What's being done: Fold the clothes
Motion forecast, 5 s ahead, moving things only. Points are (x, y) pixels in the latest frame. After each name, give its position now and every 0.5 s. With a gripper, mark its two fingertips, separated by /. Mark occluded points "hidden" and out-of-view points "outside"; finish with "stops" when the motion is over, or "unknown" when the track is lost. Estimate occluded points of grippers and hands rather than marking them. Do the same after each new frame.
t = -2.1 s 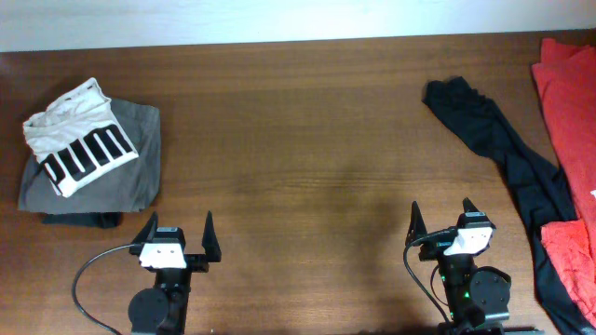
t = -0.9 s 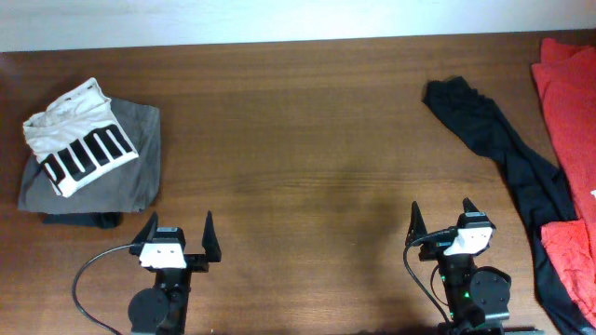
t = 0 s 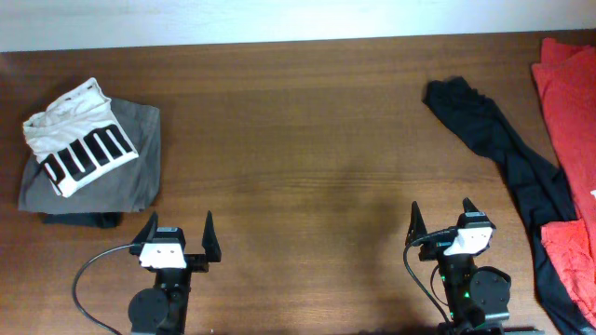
red soccer T-shirt: (575, 172) (575, 172) (575, 172) (575, 172) (575, 172) (575, 172) (575, 172) (575, 172) (575, 172) (559, 165) (501, 170)
dark navy garment: (523, 181) (523, 181) (523, 181) (523, 181) (523, 181) (523, 181) (523, 181) (523, 181) (523, 181) (523, 181) (516, 197)
robot's left gripper: (158, 214)/(208, 214) (158, 214)/(208, 214) (163, 214)/(213, 216) (158, 208)/(209, 209) (158, 185)/(211, 188) (165, 185)/(216, 189) (165, 182)/(216, 186) stops
robot's right gripper: (416, 203)/(464, 200) (416, 203)/(464, 200) (414, 203)/(462, 200) (414, 212)/(459, 212) (421, 202)/(471, 206) (496, 174)/(546, 198) (531, 217)/(564, 248) (536, 225)/(557, 251) (549, 235)/(549, 235) (539, 179)/(540, 180) (382, 183)/(382, 183)

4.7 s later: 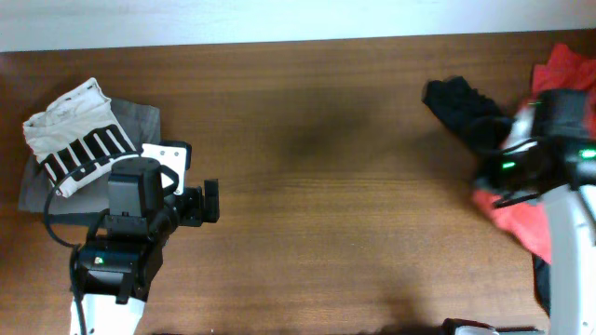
red soccer T-shirt: (551, 163) (475, 173) (454, 180) (453, 181) (453, 181) (453, 181) (435, 166) (378, 158) (354, 162) (351, 163) (341, 161)
dark navy garment: (523, 181) (512, 206) (509, 213) (508, 214) (508, 214) (508, 214) (505, 217) (493, 228) (487, 234) stops
robot's left gripper: (165, 180)/(216, 183) (164, 179)/(216, 183) (179, 171)/(228, 177) (277, 187)/(313, 200) (338, 209)/(367, 219) (357, 220)/(362, 222) (332, 181)/(332, 181) (224, 112)/(224, 112) (193, 143)/(233, 139) (286, 192)/(322, 195) (313, 205)/(332, 206)
robot's right gripper: (483, 178)/(484, 178) (332, 165)/(338, 163) (401, 142)/(433, 145) (493, 162)/(536, 179) (496, 163)/(539, 181) (496, 164)/(539, 182) (496, 165)/(539, 182) (495, 165)/(538, 182) (491, 165)/(538, 183) (485, 167)/(531, 183) (485, 167)/(531, 184)

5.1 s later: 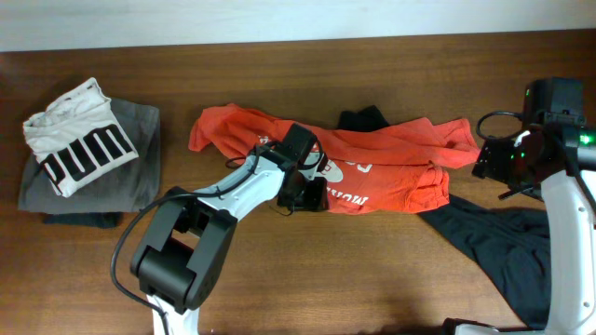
red soccer T-shirt: (341, 161) (320, 165) (299, 169) (285, 170) (283, 168) (298, 171) (304, 172) (304, 172) (305, 170) (317, 164) (314, 167)
dark navy garment: (487, 234) (484, 232) (482, 232) (486, 229) (495, 220) (533, 219) (548, 221) (548, 223) (550, 223) (557, 223) (560, 233)
robot's left gripper: (318, 206)/(328, 207) (245, 209)/(245, 209) (185, 204)/(185, 204) (181, 202)/(181, 202) (181, 202)/(181, 202) (181, 202)/(181, 202) (181, 195)/(181, 195) (181, 194)/(181, 194) (181, 194)/(181, 194) (186, 194)/(186, 194) (182, 194)/(182, 194)
robot's right gripper: (485, 167)/(531, 184) (477, 168)/(522, 181) (451, 185)/(451, 185) (405, 207)/(405, 207) (423, 174)/(424, 174) (545, 213)/(546, 215) (515, 168)/(519, 172) (467, 166)/(473, 168) (484, 168)/(490, 171) (528, 174)/(542, 185) (548, 185)/(567, 202)

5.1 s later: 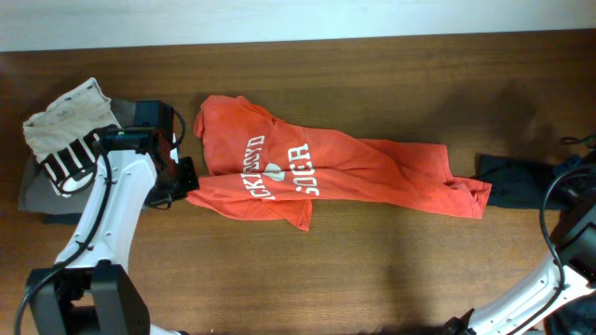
red soccer T-shirt: (313, 167) (313, 167) (313, 167) (315, 166) (317, 164) (319, 163) (319, 163) (309, 174) (297, 169) stops
robot's left gripper: (182, 194)/(182, 194) (181, 192)/(181, 192) (181, 186)/(181, 186) (170, 152)/(190, 145) (193, 194)/(222, 184) (224, 205)/(248, 196) (239, 194)/(239, 194) (212, 233)/(212, 233) (177, 219)/(177, 219) stops
robot's right gripper: (555, 189)/(574, 207) (501, 134)/(526, 147) (431, 141)/(460, 147) (419, 155)/(443, 159) (420, 155)/(441, 159) (420, 156)/(441, 159) (420, 156)/(441, 160) (436, 146)/(436, 146) (443, 115)/(468, 121) (429, 187)/(452, 191) (432, 203)/(432, 203)

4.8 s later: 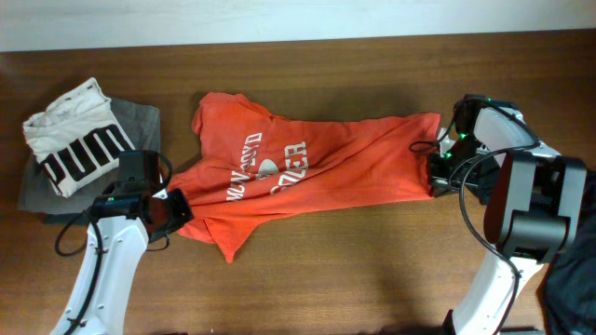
red soccer T-shirt: (296, 169) (294, 172) (297, 175) (298, 175) (297, 175) (297, 175) (299, 180) (301, 185) (301, 174) (294, 97) (295, 56)
robot's left gripper: (176, 217)/(176, 217) (176, 217)/(176, 217) (175, 211)/(175, 211) (175, 210)/(175, 210) (175, 210)/(175, 210) (175, 210)/(175, 210) (166, 174)/(166, 174) (86, 139)/(86, 139) (81, 102)/(81, 102) (127, 3)/(127, 3) (135, 67)/(135, 67)
robot's right gripper: (431, 194)/(433, 195) (445, 194)/(446, 195) (433, 150)/(445, 152) (434, 197)/(444, 199) (424, 200)/(436, 203) (426, 209)/(426, 209) (475, 142)/(475, 142) (580, 128)/(580, 128) (585, 95)/(586, 95) (508, 28)/(508, 28) (534, 74)/(534, 74)

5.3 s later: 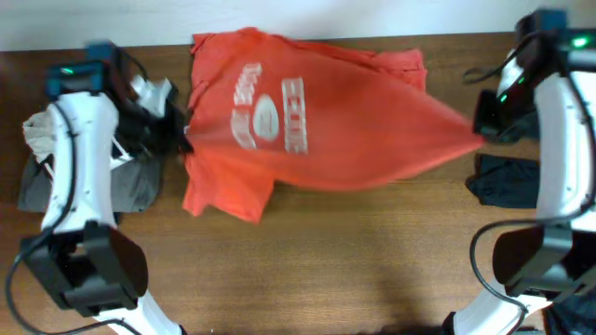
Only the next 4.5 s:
red soccer T-shirt: (304, 118) (317, 152) (318, 170) (314, 154) (312, 146) stops
robot's left gripper: (194, 152)/(194, 152) (208, 238)/(208, 238) (182, 234)/(182, 234) (179, 184)/(179, 184) (188, 164)/(188, 164) (176, 160)/(202, 151) (199, 194)/(229, 183) (190, 179)/(232, 172) (231, 192)/(265, 195) (249, 201)/(253, 202)
robot's right gripper: (485, 141)/(485, 141) (474, 213)/(475, 213) (496, 229)/(496, 229) (489, 194)/(489, 194) (470, 179)/(470, 180) (452, 166)/(462, 169) (452, 179)/(466, 183) (454, 184)/(460, 186) (446, 197)/(452, 199) (446, 197)/(452, 199)

